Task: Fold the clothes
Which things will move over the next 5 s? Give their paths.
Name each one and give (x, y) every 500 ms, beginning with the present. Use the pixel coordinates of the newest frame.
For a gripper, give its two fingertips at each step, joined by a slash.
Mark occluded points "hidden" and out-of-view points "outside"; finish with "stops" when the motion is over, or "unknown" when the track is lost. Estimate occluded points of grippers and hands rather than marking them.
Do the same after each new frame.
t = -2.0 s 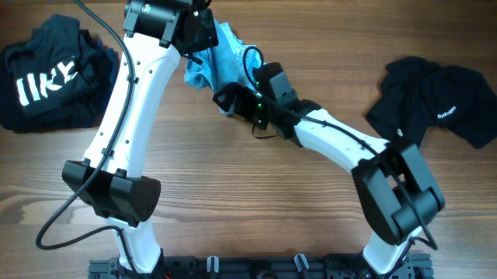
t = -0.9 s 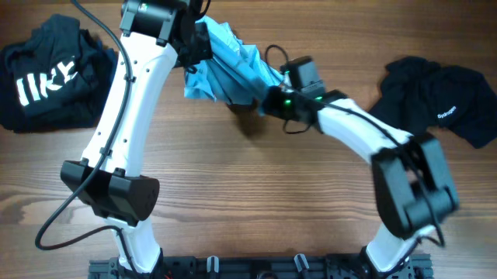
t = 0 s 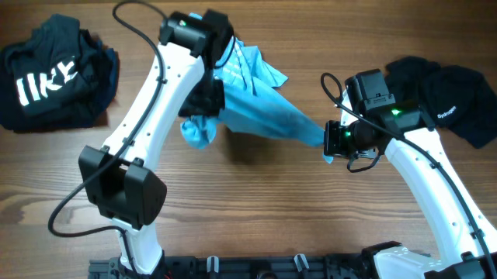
light blue T-shirt: (250, 95) (241, 98) (252, 119) (257, 129) (259, 133) (259, 133) (259, 133) (259, 133) (259, 133) (260, 133) (272, 128)
robot's left gripper: (191, 117)/(205, 117) (172, 157)/(188, 155) (185, 198)/(203, 197) (171, 207)/(207, 201) (161, 147)/(198, 128) (176, 119)/(212, 105) (173, 116)/(209, 103) (172, 120)/(208, 107) (171, 121)/(207, 108) (170, 125)/(207, 112) (170, 125)/(207, 112)
robot's right gripper: (329, 148)/(329, 148) (333, 148)/(333, 148) (342, 155)/(343, 155) (337, 161)/(366, 163) (318, 95)/(347, 96) (285, 81)/(303, 84) (274, 89)/(286, 95) (266, 90)/(277, 98) (269, 81)/(278, 87) (281, 76)/(281, 76) (332, 63)/(332, 63)

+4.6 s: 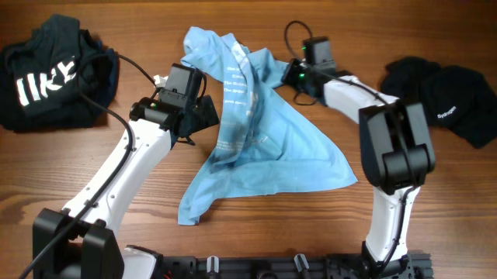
light blue T-shirt: (261, 133) (275, 127) (285, 122) (288, 119) (292, 119) stops
robot's left gripper: (170, 125)/(207, 112) (170, 125)/(207, 112) (170, 125)/(207, 112) (171, 126)/(207, 113) (171, 126)/(207, 114) (172, 123)/(208, 111) (205, 76)/(237, 68) (223, 64)/(252, 58) (232, 21)/(260, 18) (247, 39)/(275, 39) (268, 39)/(271, 39)
robot's right gripper: (288, 75)/(288, 75) (339, 52)/(339, 52) (344, 11)/(344, 11) outside outside outside (331, 42)/(369, 45) (322, 49)/(361, 52) (318, 51)/(356, 54) (317, 54)/(355, 57) (318, 47)/(355, 50)

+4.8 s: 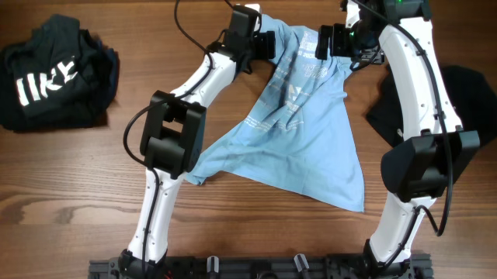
light blue T-shirt: (296, 119) (296, 119) (295, 119) (294, 118) (291, 117) (282, 109) (273, 103) stops
robot's left gripper: (251, 40)/(275, 40) (270, 41)/(270, 41) (252, 43)/(253, 43) (248, 40)/(248, 40) (237, 35)/(237, 35) (186, 18)/(186, 18) outside outside (157, 80)/(183, 77) (163, 99)/(186, 94) (165, 108)/(190, 102)
robot's right gripper: (317, 55)/(355, 58) (332, 22)/(339, 22) (346, 34)/(346, 34) (341, 55)/(341, 56) (341, 56)/(341, 56) (341, 56)/(341, 56) (339, 56)/(339, 56) (335, 56)/(336, 56) (335, 56)/(336, 56) (326, 55)/(354, 62) (324, 77)/(356, 81)

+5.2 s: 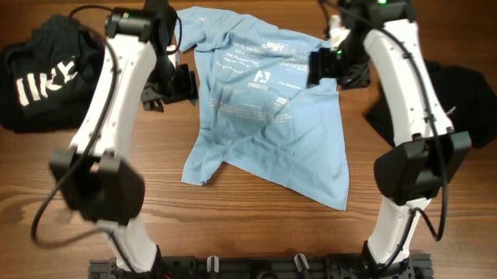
light blue T-shirt: (271, 104) (271, 104) (271, 104) (271, 104) (271, 104) (269, 104) (266, 106) (258, 108) (251, 110) (245, 112) (245, 112)
robot's left gripper: (164, 110)/(192, 104) (172, 152)/(194, 144) (187, 150)/(187, 149) (190, 148)/(190, 148) (206, 152)/(206, 152) (205, 157)/(205, 157) (173, 156)/(173, 156) (165, 154)/(165, 154) (141, 150)/(141, 150) (140, 153)/(153, 139) (192, 126)/(203, 122)
robot's right gripper: (306, 87)/(337, 89) (306, 118)/(328, 119) (311, 151)/(311, 151) (312, 161)/(313, 161) (312, 160)/(312, 160) (312, 160)/(312, 160) (312, 160)/(313, 160) (313, 161)/(313, 161) (303, 136)/(320, 138) (296, 82)/(320, 80) (318, 71)/(343, 69)

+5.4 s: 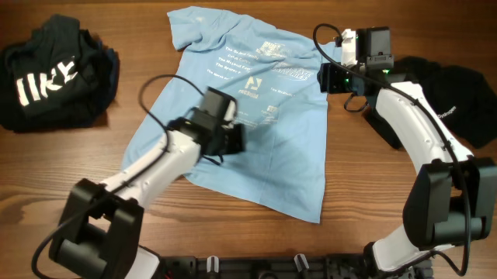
light blue T-shirt: (245, 112) (245, 112) (245, 112) (239, 111) (236, 112) (240, 115) (244, 118) (249, 123) (258, 130) stops
robot's left gripper: (243, 143)/(243, 143) (242, 179)/(242, 179) (225, 176)/(225, 176) (203, 170)/(203, 170) (177, 170)/(177, 170) (177, 170)/(177, 170) (177, 165)/(177, 165) (177, 150)/(177, 150) (176, 143)/(177, 142) (174, 141)/(175, 140) (170, 142)/(175, 139)
robot's right gripper: (319, 76)/(344, 75) (318, 81)/(343, 79) (318, 83)/(342, 81) (318, 80)/(342, 78) (319, 69)/(342, 69) (323, 77)/(325, 77) (343, 109)/(343, 109) (360, 143)/(360, 143) (365, 176)/(365, 177) (370, 156)/(379, 160) (342, 121)/(364, 125)

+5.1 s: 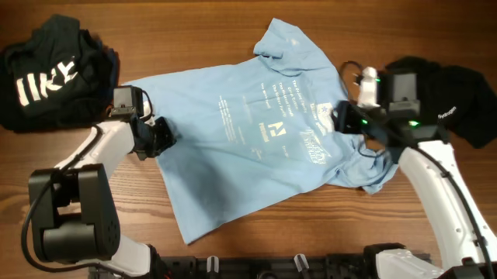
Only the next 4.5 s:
light blue T-shirt: (256, 131) (256, 132) (256, 132) (256, 132) (261, 130) (271, 126) (273, 125) (273, 125) (271, 123) (253, 117)
robot's left gripper: (167, 146)/(174, 141) (162, 145)/(162, 145) (162, 142)/(162, 142) (160, 138)/(160, 138) (167, 128)/(167, 128) (169, 117)/(169, 117) (162, 81)/(162, 81) (176, 84)/(176, 84) (182, 76)/(182, 76) (149, 67)/(149, 67)
robot's right gripper: (331, 110)/(353, 111) (311, 57)/(311, 57) (302, 58)/(302, 58) (311, 66)/(311, 66) (320, 65)/(320, 65) (358, 68)/(358, 68) (352, 48)/(376, 53) (327, 54)/(352, 56) (323, 57)/(348, 60) (323, 57)/(349, 59)

